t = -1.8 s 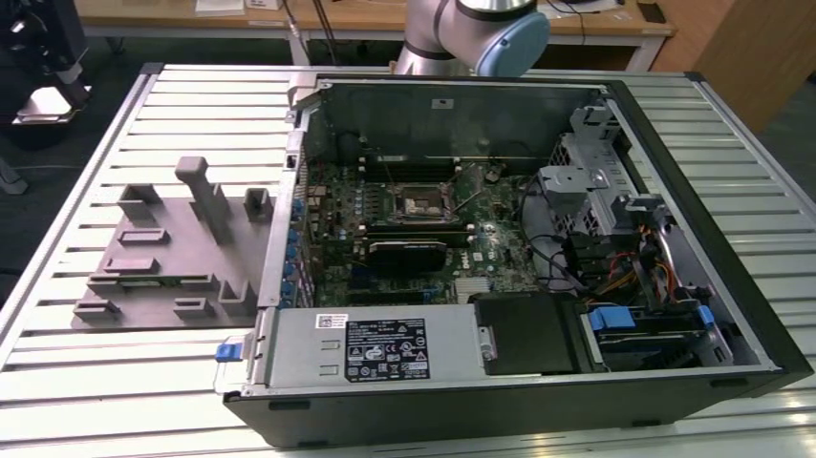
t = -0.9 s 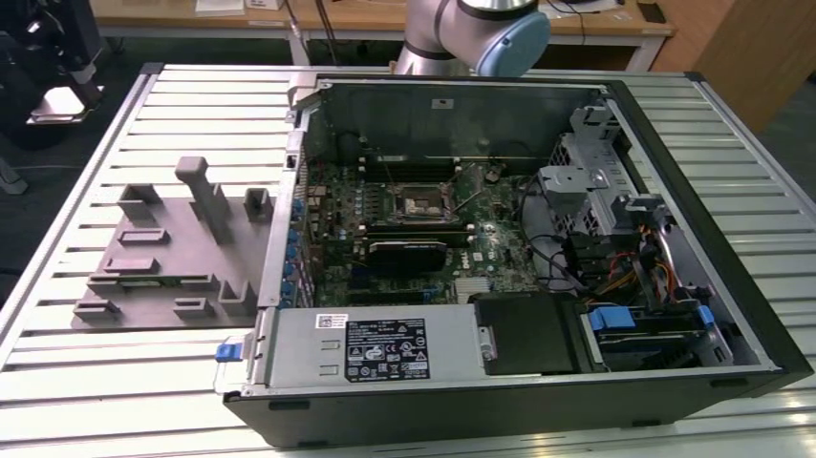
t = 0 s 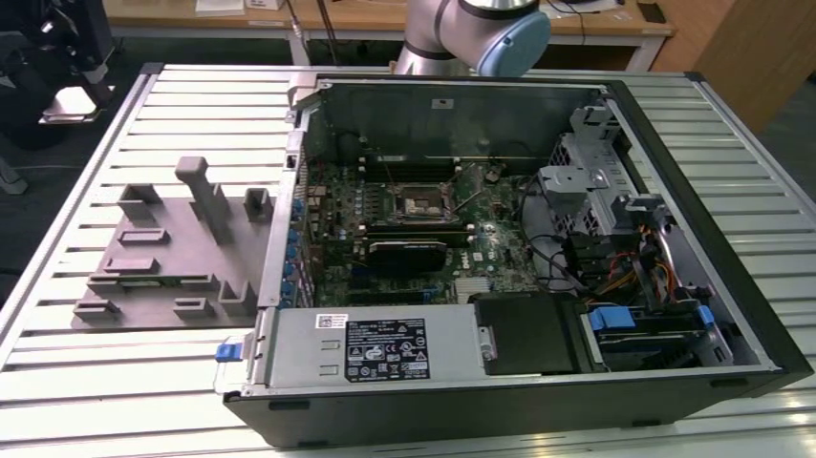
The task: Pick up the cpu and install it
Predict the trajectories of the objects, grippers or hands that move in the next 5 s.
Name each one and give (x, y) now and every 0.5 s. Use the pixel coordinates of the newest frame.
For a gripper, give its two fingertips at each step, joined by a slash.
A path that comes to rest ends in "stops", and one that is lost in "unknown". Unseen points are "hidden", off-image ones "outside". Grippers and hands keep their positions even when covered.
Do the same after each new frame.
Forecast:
square silver CPU: (73, 104) (78, 104) (84, 104) (90, 104) (96, 103) (103, 103) (111, 102) (118, 102) (127, 102) (136, 101) (145, 101)
gripper: (105, 103)/(56, 106) (111, 103)/(62, 106) (117, 103)/(68, 106) (123, 103)/(74, 106) (129, 103)/(80, 105) (136, 103)/(87, 105) (143, 102)/(94, 105) (150, 102)/(101, 105) (158, 102)/(110, 105) (167, 102)/(118, 105) (175, 102)/(126, 105)

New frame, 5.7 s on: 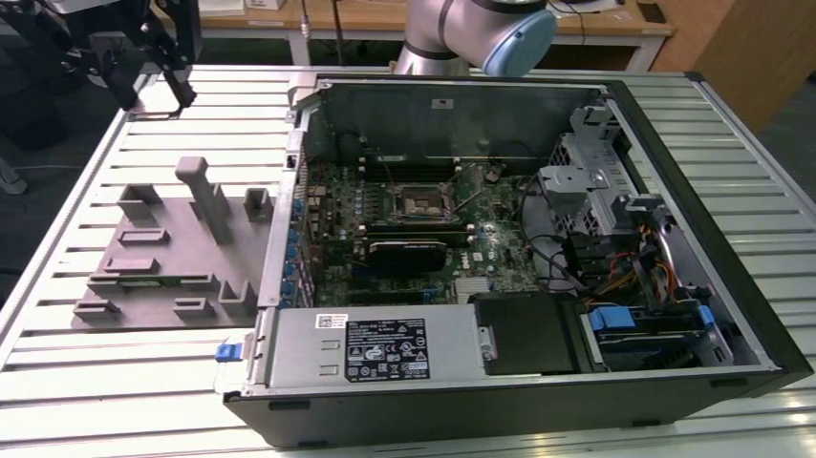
square silver CPU: (157, 100) (164, 100) (171, 100) (178, 100) (187, 100) (196, 100) (203, 100) (213, 100) (222, 100) (232, 100) (242, 100)
gripper: (185, 102)/(137, 104) (193, 102)/(145, 104) (201, 102)/(153, 104) (208, 102)/(161, 104) (216, 101)/(169, 104) (225, 101)/(177, 104) (233, 101)/(185, 104) (242, 101)/(194, 104) (251, 101)/(203, 104) (260, 101)/(213, 104) (270, 101)/(223, 103)

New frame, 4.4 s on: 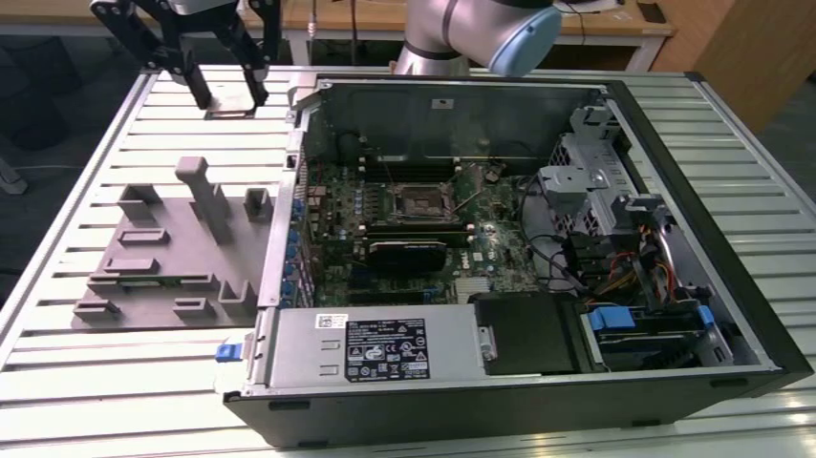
square silver CPU: (229, 100) (240, 100) (250, 100) (261, 100) (272, 100) (283, 100) (294, 100) (305, 99) (316, 99) (326, 99) (336, 99)
gripper: (258, 101)/(211, 104) (268, 101)/(221, 103) (278, 101)/(231, 103) (289, 101)/(242, 103) (299, 101)/(252, 103) (309, 101)/(263, 103) (320, 101)/(274, 103) (331, 101)/(284, 103) (341, 101)/(295, 103) (352, 101)/(305, 103) (361, 101)/(315, 103)

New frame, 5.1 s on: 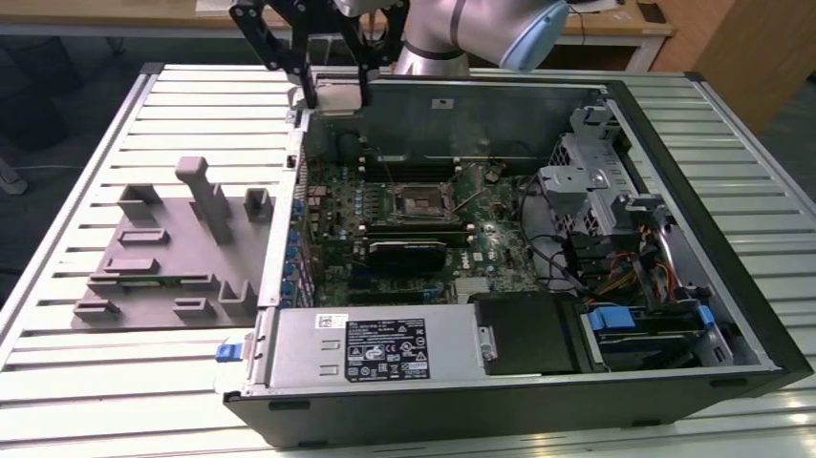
square silver CPU: (338, 99) (347, 104) (356, 108) (365, 112) (374, 117) (381, 122) (388, 129) (394, 136) (400, 142) (406, 149) (409, 156)
gripper: (363, 101)/(317, 103) (369, 102)/(323, 104) (378, 105)/(333, 108) (388, 110)/(343, 113) (397, 117)/(352, 119) (404, 124)/(361, 126) (411, 131)/(369, 133) (417, 138)/(376, 140) (422, 144)/(381, 146) (427, 150)/(386, 153) (430, 156)/(390, 159)

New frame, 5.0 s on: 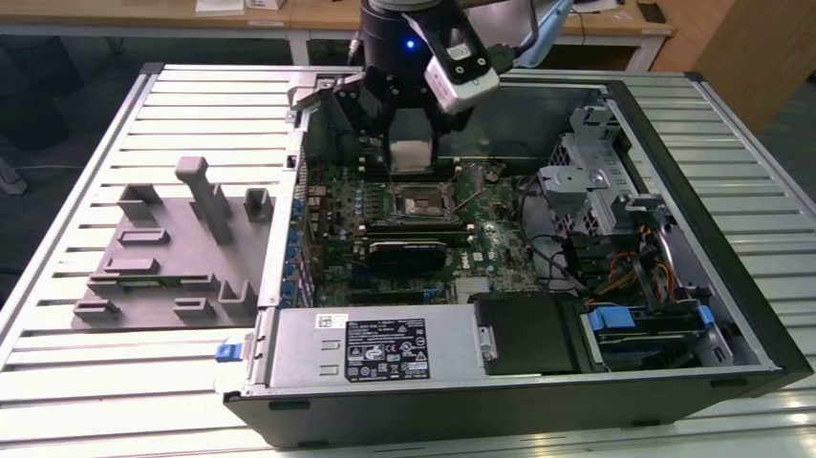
square silver CPU: (409, 156) (414, 160) (418, 164) (421, 168) stops
gripper: (430, 156)/(390, 159) (434, 161)/(395, 164) (437, 166)/(399, 168) (440, 169)/(402, 172) (441, 172)/(403, 174) stops

